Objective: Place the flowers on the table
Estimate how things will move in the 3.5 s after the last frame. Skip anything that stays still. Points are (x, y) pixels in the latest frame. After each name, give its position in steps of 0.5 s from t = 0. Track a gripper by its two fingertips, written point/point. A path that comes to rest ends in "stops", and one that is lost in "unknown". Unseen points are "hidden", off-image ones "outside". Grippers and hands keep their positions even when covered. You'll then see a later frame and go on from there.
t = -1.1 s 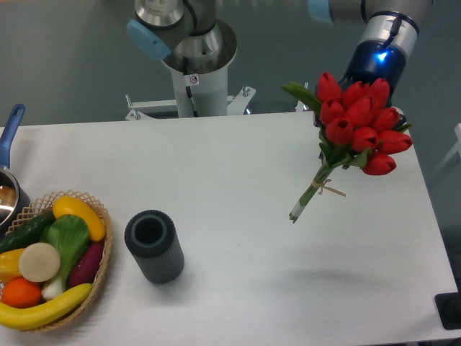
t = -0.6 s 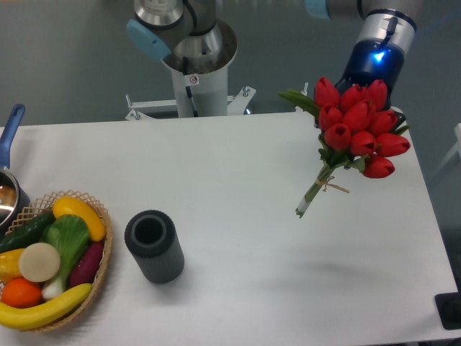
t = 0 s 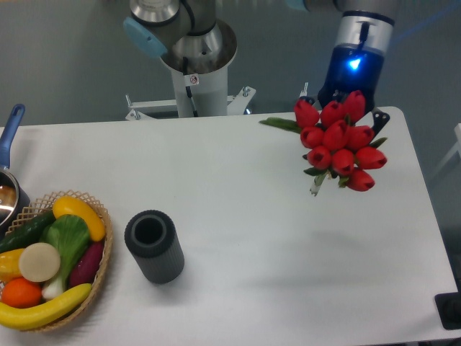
red tulip bouquet: (336, 143) (315, 161) (295, 185) (288, 207) (285, 216) (282, 225) (278, 230) (278, 230)
gripper: (340, 168)/(316, 163) (331, 170)/(309, 166) (318, 176)/(299, 173) (307, 205)/(290, 199) (298, 221)/(283, 214) (294, 228)/(280, 219) (300, 227)/(268, 208) (324, 197)/(285, 182)

